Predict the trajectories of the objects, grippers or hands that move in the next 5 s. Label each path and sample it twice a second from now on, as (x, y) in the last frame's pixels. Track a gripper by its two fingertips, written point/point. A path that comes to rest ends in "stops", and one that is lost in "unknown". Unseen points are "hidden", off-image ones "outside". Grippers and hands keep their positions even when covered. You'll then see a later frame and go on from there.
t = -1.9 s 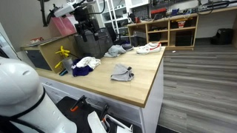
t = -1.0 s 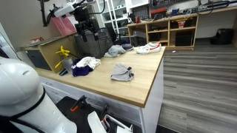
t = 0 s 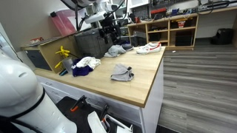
grey towel: (122, 73) (122, 73) (122, 73) (122, 73) (122, 73) (122, 73) (122, 73) (122, 73) (123, 71) (125, 69) (125, 69)
gripper: (118, 43)/(108, 44) (124, 48)/(113, 48) (124, 52)/(114, 52) (121, 58)/(116, 58) (119, 62)/(119, 62) (121, 64)/(121, 64) (122, 64)/(122, 64) (120, 68)/(119, 68) (127, 65)/(127, 65) (136, 58)/(135, 58) (134, 47)/(128, 48)

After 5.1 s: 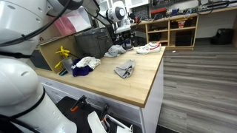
gripper: (133, 45)/(127, 47) (128, 41)/(119, 42) (123, 46)/(114, 47) (120, 49)/(112, 50) (120, 49)/(112, 50) (121, 52)/(112, 53) (120, 58)/(111, 59) (123, 65)/(114, 64) (127, 65)/(118, 66) (128, 68)/(119, 69) (130, 70)/(122, 71)

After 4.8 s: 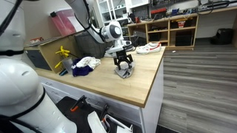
gripper: (130, 68)/(120, 70) (128, 72)/(124, 72) (126, 71)/(125, 71) (125, 64)/(121, 65) (126, 63)/(117, 64) (126, 67)/(117, 68) (128, 66)/(119, 68) (128, 68)/(121, 69) (126, 70)/(125, 70) (125, 66)/(125, 66) (120, 58)/(120, 58)

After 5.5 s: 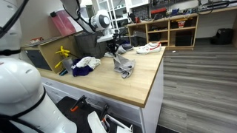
grey towel: (124, 66) (123, 66) (120, 64) (116, 66) stops
gripper: (115, 57)/(115, 57) (113, 55)/(113, 55) (108, 55)/(108, 55) (104, 54)/(102, 53) (112, 54)/(108, 52) (118, 57)/(112, 56) (122, 61)/(115, 60) (127, 65)/(119, 64) (128, 66)/(120, 65) (127, 68)/(123, 67) (125, 66)/(125, 66)

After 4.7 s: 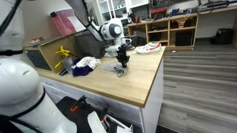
grey towel: (116, 67) (116, 67) (117, 67) (119, 66) (119, 66) (120, 65) (121, 65) (126, 65) (128, 66) stops
gripper: (126, 67)/(124, 67) (125, 65)/(125, 65) (128, 64)/(128, 64) (137, 59)/(137, 59) (134, 56)/(134, 56) (131, 51)/(131, 51) (140, 48)/(140, 48) (145, 42)/(144, 44) (144, 38)/(138, 45) (134, 48)/(125, 52) (128, 57)/(122, 58)

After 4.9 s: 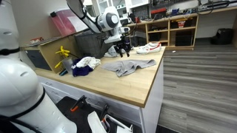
grey towel: (128, 66) (128, 66) (128, 66) (128, 67) (128, 67) (125, 71) (122, 76) stops
gripper: (129, 56)/(122, 57) (122, 64)/(121, 64) (121, 68)/(121, 68) (122, 71)/(122, 71) (122, 74)/(122, 74) (118, 78)/(118, 78) (108, 86)/(108, 86) (110, 78)/(105, 78) (107, 70)/(97, 71) (104, 72)/(94, 73) (104, 80)/(94, 81)

